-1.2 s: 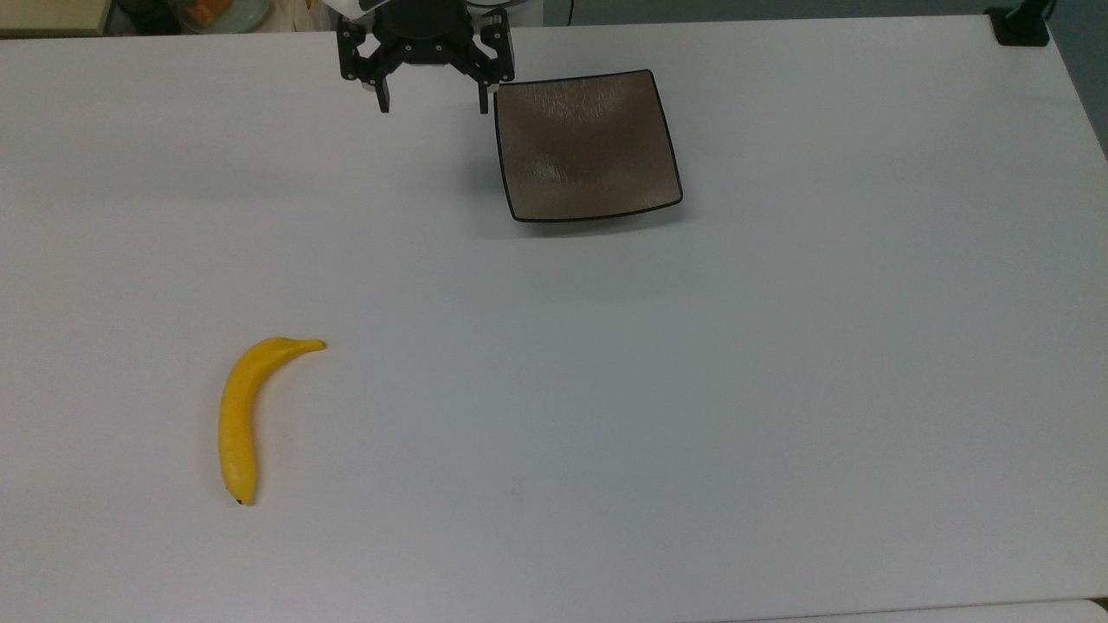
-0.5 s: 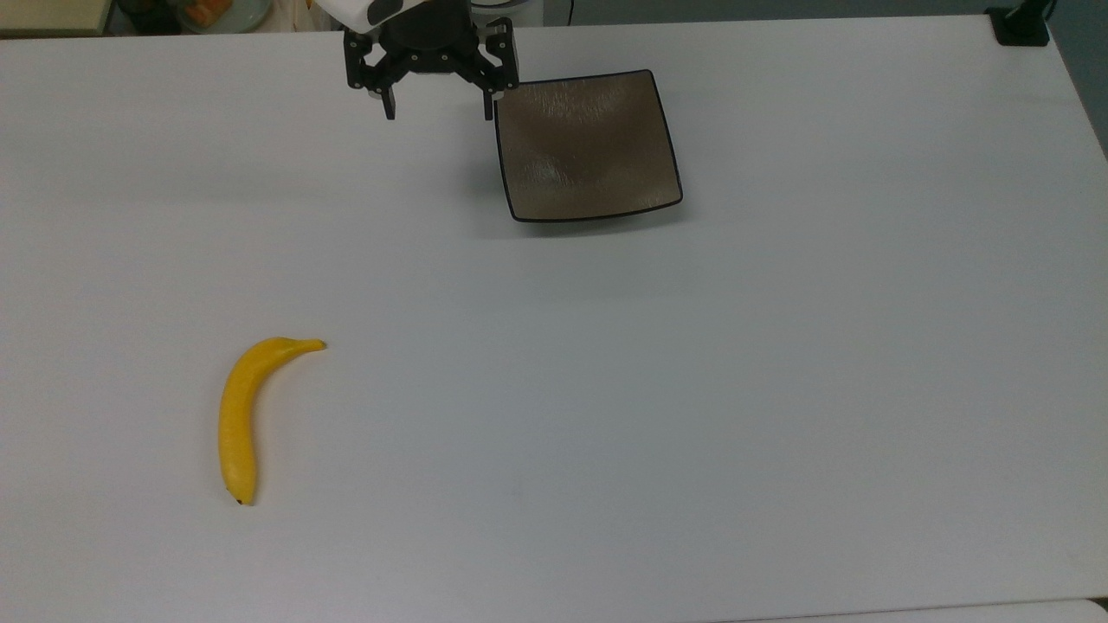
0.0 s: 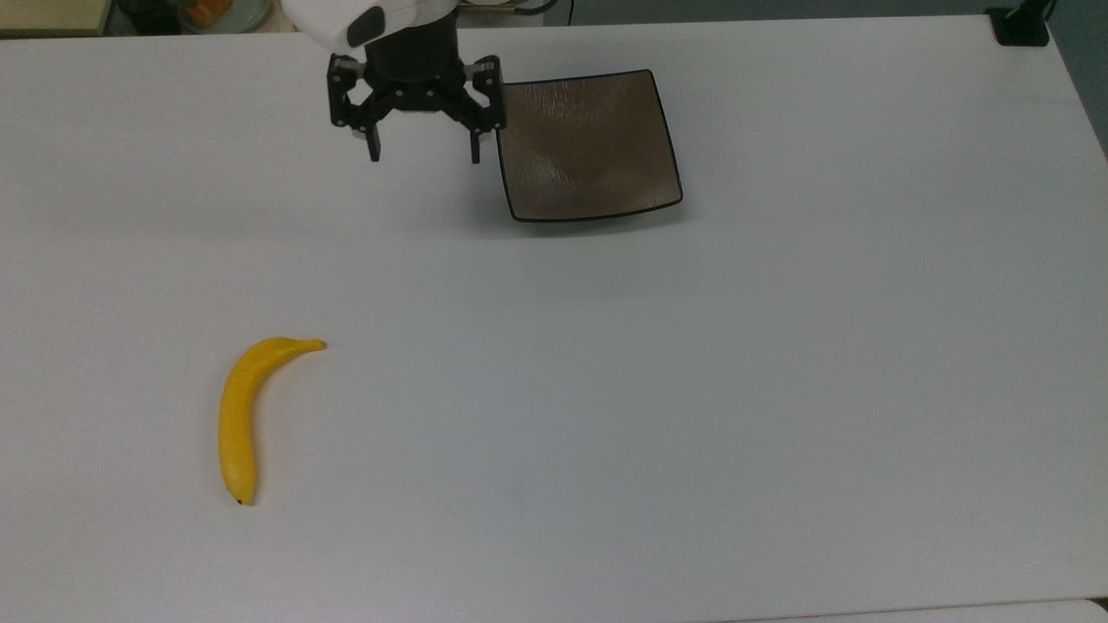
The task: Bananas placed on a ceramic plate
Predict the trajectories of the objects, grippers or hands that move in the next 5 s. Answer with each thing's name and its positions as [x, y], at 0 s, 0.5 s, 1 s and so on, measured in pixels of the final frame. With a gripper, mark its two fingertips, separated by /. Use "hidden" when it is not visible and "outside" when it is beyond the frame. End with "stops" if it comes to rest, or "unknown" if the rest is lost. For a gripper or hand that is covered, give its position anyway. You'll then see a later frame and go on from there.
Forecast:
yellow banana: [242, 400] [242, 400] [242, 400] [242, 400] [242, 400] [237, 403] [231, 399] [288, 338] [405, 253] [497, 179] [554, 146]
gripper: [379, 156]/[470, 157] [307, 230]/[398, 239] [227, 288]/[314, 304] [193, 344]/[272, 366] [204, 377]/[277, 398] [228, 397]/[263, 407] [214, 402]/[241, 409] [264, 335]/[293, 340] [385, 253]/[413, 254] [478, 182]/[505, 179] [526, 123]/[571, 114]

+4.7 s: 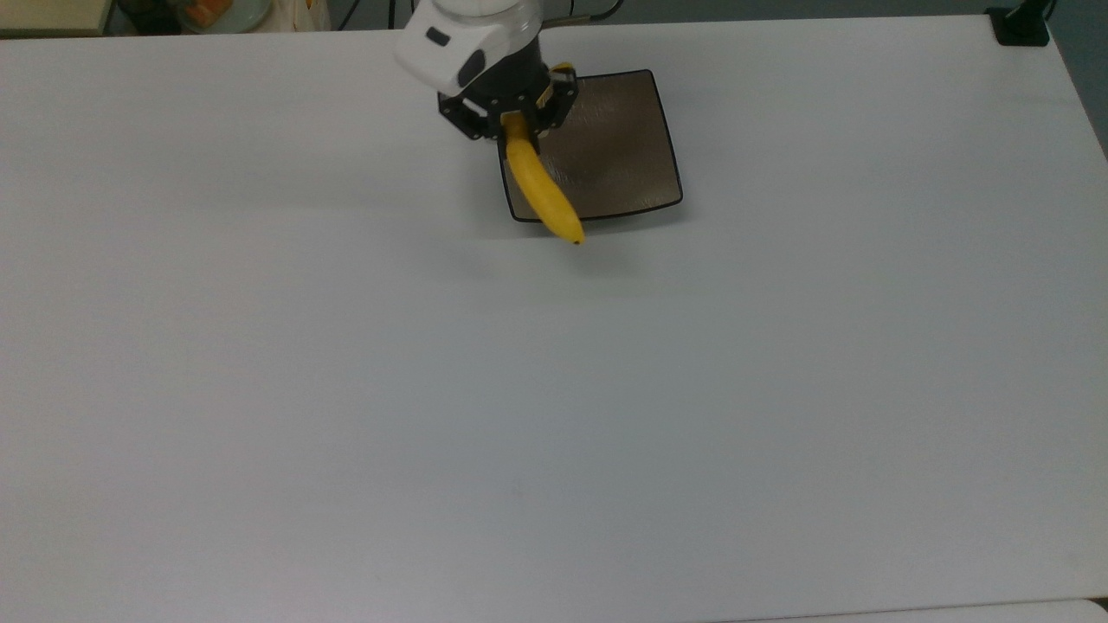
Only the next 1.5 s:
yellow banana: [528, 151] [567, 144] [577, 141] [578, 142]
gripper: [508, 152]/[534, 148] [520, 120]/[584, 107] [497, 114]/[578, 100] [400, 75]/[491, 72]

